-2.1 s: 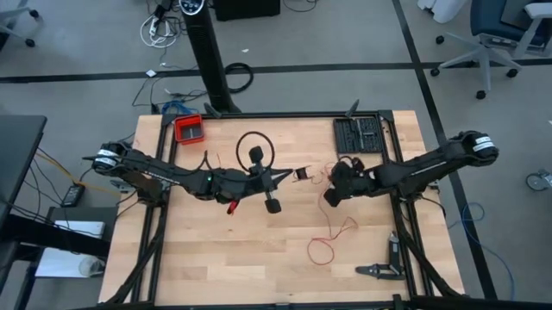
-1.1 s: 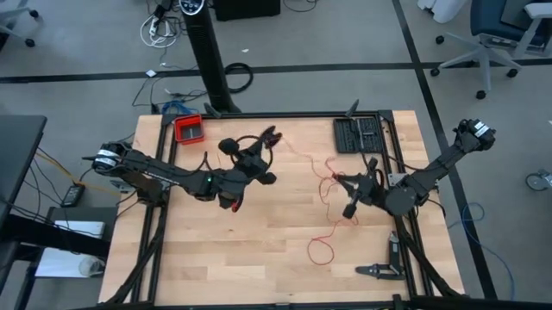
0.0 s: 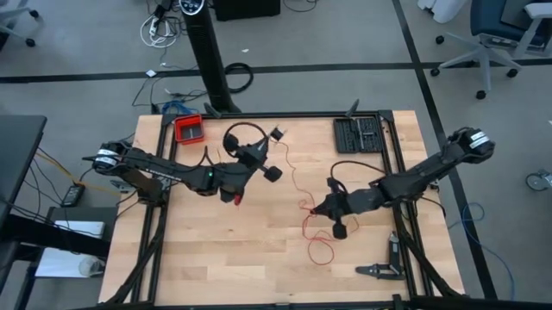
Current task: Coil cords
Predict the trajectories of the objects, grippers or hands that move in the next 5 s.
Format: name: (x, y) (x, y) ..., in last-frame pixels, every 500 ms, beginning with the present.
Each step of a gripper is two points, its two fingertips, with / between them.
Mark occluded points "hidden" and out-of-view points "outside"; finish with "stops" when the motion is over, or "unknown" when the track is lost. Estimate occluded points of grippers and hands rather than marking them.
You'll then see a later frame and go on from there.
black wire spool: (277, 134) (277, 146) (278, 158) (278, 163) (278, 160) (279, 157) (287, 160) (298, 164) (296, 168) (292, 171) (291, 168)
thin red cord: (314, 217) (321, 213) (327, 210) (330, 209) (327, 212) (324, 215) stops
robot's left gripper: (269, 138)/(270, 138) (292, 163)/(292, 163) (285, 173)/(285, 173) (269, 157)/(269, 157) (272, 158)/(272, 158) (272, 155)/(272, 156) (282, 161)/(282, 161) (288, 164)/(288, 164) (289, 167)/(289, 167) (280, 167)/(280, 168) (281, 167)/(281, 167)
robot's right gripper: (311, 212)/(311, 211) (318, 198)/(318, 198) (346, 173)/(346, 173) (347, 169)/(348, 169) (333, 184)/(335, 181) (345, 212)/(347, 207) (329, 188)/(331, 183) (316, 179)/(319, 175) (316, 180)/(318, 177) (321, 183)/(323, 180) (316, 182)/(317, 179)

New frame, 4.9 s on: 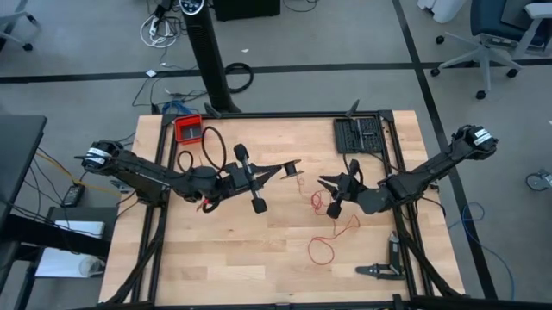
black wire spool: (291, 169) (290, 166) (290, 166) (290, 166) (288, 161) (283, 147) (276, 145) (273, 146) (279, 158) (286, 166) (288, 166)
thin red cord: (323, 217) (323, 217) (323, 217) (323, 217) (321, 216) (316, 216) (313, 218) (313, 218) (324, 207) (329, 203) (328, 204)
robot's left gripper: (281, 167)/(281, 168) (280, 165)/(280, 165) (280, 165)/(280, 165) (280, 165)/(280, 165) (280, 164)/(280, 164) (274, 148)/(274, 148) (267, 145)/(267, 145) (264, 146)/(264, 146) (271, 155)/(271, 155) (277, 163)/(277, 163) (279, 164)/(279, 165)
robot's right gripper: (318, 180)/(320, 177) (305, 199)/(306, 196) (310, 202)/(310, 198) (311, 201)/(311, 199) (310, 205)/(310, 205) (301, 212)/(301, 212) (298, 222)/(298, 222) (309, 225)/(309, 225) (336, 178)/(336, 178) (348, 171)/(348, 171) (346, 166)/(346, 166)

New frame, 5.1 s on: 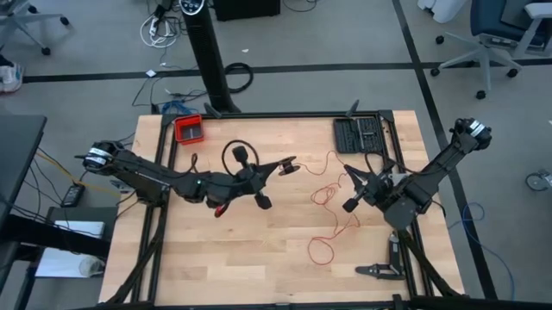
black wire spool: (288, 166) (289, 172) (286, 163) (282, 144) (283, 143) (286, 147) (290, 151) (295, 159) (298, 170) (298, 183) (298, 187)
thin red cord: (328, 204) (327, 205) (324, 209) (322, 215) (316, 217) stops
robot's left gripper: (278, 165)/(278, 165) (279, 172)/(279, 172) (278, 162)/(278, 162) (272, 146)/(272, 146) (274, 145)/(274, 145) (277, 148)/(277, 148) (280, 152)/(280, 152) (287, 160)/(287, 160) (290, 173)/(290, 173) (290, 179)/(290, 179) (290, 182)/(290, 182)
robot's right gripper: (345, 166)/(345, 166) (339, 166)/(339, 166) (324, 177)/(324, 177) (302, 199)/(302, 199) (289, 210)/(289, 210) (288, 216)/(288, 214) (296, 204)/(296, 199) (306, 184)/(309, 179) (307, 190)/(309, 185) (312, 194)/(313, 189) (301, 194)/(302, 190)

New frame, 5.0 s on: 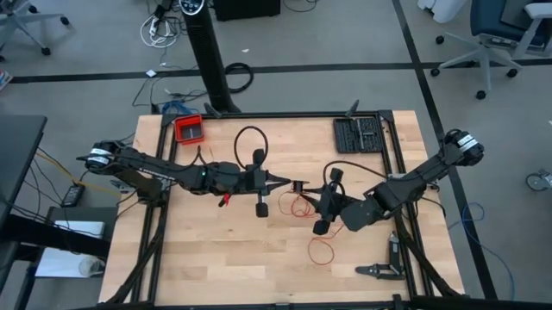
black wire spool: (298, 187) (302, 184) (307, 178) (307, 178) (308, 181) (309, 187) (310, 194) (309, 194) (313, 182) (321, 175) (322, 173)
robot's left gripper: (290, 182)/(290, 182) (288, 174)/(289, 179) (290, 191)/(290, 200) (302, 187)/(303, 196) (303, 190)/(303, 191) (291, 185)/(291, 185) (293, 189)/(293, 189) (293, 194)/(293, 194) (294, 198)/(294, 201) (296, 189)/(297, 193) (299, 194)/(301, 197)
robot's right gripper: (301, 194)/(302, 190) (305, 190)/(305, 190) (310, 186)/(310, 186) (309, 186)/(309, 185) (309, 187)/(309, 186) (314, 196)/(314, 196) (316, 198)/(316, 198) (314, 203)/(314, 203) (316, 190)/(316, 190) (324, 181)/(324, 180) (324, 177)/(324, 176)

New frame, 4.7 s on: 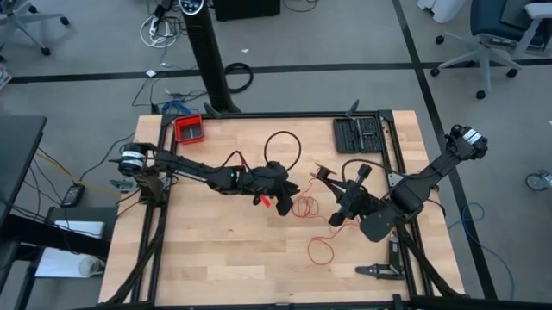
black wire spool: (323, 173) (322, 173) (322, 173) (322, 174) (322, 174) (322, 175) (324, 182) (330, 185) (339, 185) (344, 198) (343, 203)
robot's left gripper: (298, 188)/(300, 192) (298, 197)/(300, 200) (302, 203)/(304, 206) (302, 212)/(304, 215) (303, 204)/(305, 207) (303, 207)/(303, 207) (294, 214)/(294, 214) (300, 197)/(300, 197) (301, 193)/(301, 193) (285, 193)/(285, 193) (276, 188)/(276, 188)
robot's right gripper: (324, 180)/(325, 179) (324, 177)/(324, 177) (324, 179)/(324, 179) (324, 180)/(324, 180) (324, 180)/(324, 180) (324, 180)/(324, 180) (325, 191)/(325, 190) (336, 189)/(336, 188) (343, 193)/(343, 193) (350, 208)/(350, 208) (349, 212)/(349, 212)

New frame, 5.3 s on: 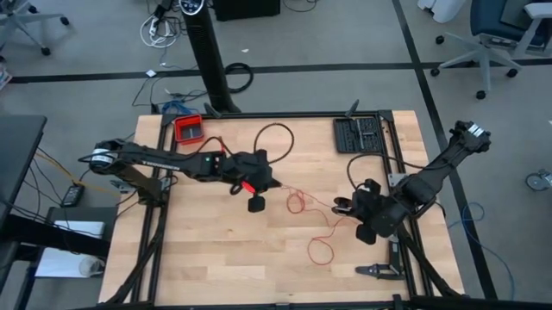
black wire spool: (342, 206) (328, 208) (307, 209) (285, 214) (285, 216) (286, 218) (288, 218) (297, 205) (299, 203) stops
robot's left gripper: (281, 185)/(281, 185) (290, 178)/(290, 178) (292, 186)/(292, 186) (292, 190)/(292, 190) (292, 194)/(292, 194) (293, 186)/(293, 191) (291, 192)/(290, 198) (298, 206)/(297, 211) (301, 207)/(301, 212) (304, 200)/(304, 205) (302, 205)/(302, 205)
robot's right gripper: (349, 214)/(349, 213) (334, 215)/(334, 215) (308, 220)/(308, 220) (290, 220)/(290, 220) (289, 220)/(289, 220) (289, 221)/(289, 221) (293, 227)/(292, 227) (299, 211)/(299, 210) stops

